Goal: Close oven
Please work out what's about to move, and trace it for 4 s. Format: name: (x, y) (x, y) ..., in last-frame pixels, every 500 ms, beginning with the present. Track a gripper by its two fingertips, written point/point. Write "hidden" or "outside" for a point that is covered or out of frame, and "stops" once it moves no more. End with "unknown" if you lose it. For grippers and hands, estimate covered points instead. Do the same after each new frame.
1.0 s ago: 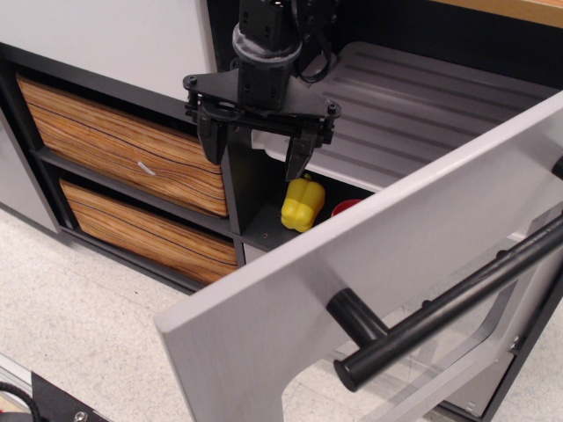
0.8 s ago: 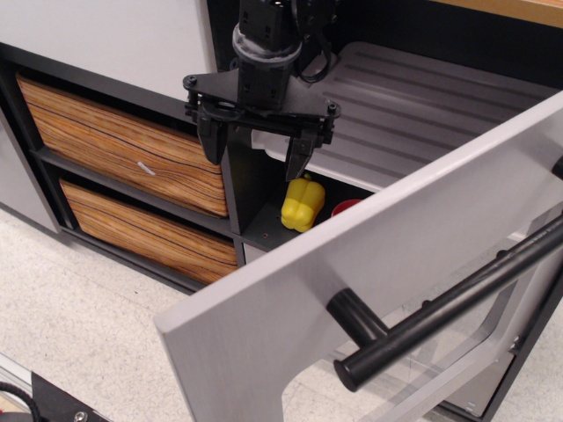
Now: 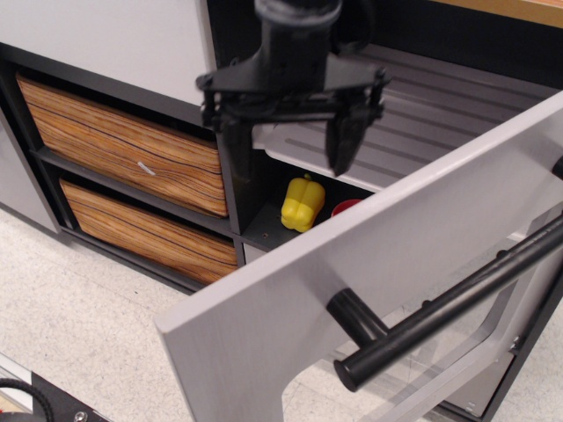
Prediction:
grey oven door with window and black handle: (380, 303) (380, 303) (380, 303) (379, 302) (374, 297) (349, 230) (359, 171) (375, 157) (384, 149)
black robot gripper: (243, 178)/(339, 174) (308, 159)/(418, 140) (391, 173)/(522, 142) (458, 228)/(560, 191) (428, 275)/(544, 247) (345, 183)/(448, 153) (316, 195)/(426, 177) (319, 224)/(405, 218) (312, 217)/(389, 211)

